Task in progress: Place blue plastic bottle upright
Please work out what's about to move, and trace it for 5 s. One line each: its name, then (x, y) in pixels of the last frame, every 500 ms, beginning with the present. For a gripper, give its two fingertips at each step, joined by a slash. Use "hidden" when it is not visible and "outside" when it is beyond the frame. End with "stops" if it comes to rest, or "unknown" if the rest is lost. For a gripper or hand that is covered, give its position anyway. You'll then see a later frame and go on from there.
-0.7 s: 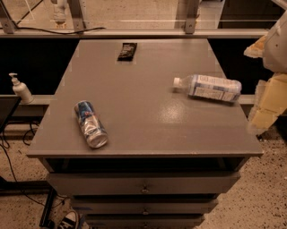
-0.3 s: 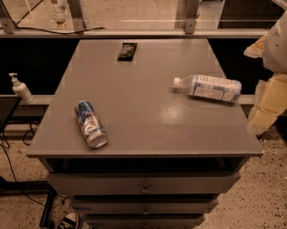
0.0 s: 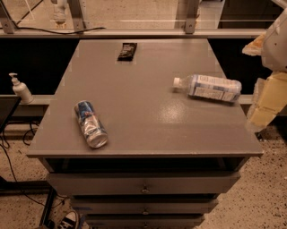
clear plastic bottle with blue label: (209, 87) (209, 87) (209, 87) (209, 87) (209, 87) (209, 87) (209, 87) (209, 83) (204, 72) (198, 59) (195, 53)
robot gripper with yellow fingers: (252, 128)/(244, 51) (234, 112)/(227, 43) (217, 106)/(211, 45) (201, 104)/(195, 51) (196, 107)/(192, 59) (195, 108)/(193, 67) (193, 102)/(193, 74) (191, 92)/(192, 72) (186, 77)/(188, 57) (180, 61)/(185, 40) (180, 51)/(186, 33)

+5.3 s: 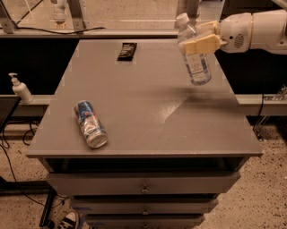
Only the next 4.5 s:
clear plastic bottle with blue label: (194, 51) (195, 53) (196, 56) (197, 62) (197, 64) (198, 64) (201, 64) stops
robot gripper with yellow fingers: (181, 47)/(187, 31) (185, 47)/(190, 35) (187, 51)/(193, 39) (188, 57)/(194, 45) (189, 59)/(195, 47) (189, 59)/(195, 47) (189, 65)/(200, 44) (191, 72)/(206, 41) (194, 78)/(213, 39) (208, 83)/(227, 45)

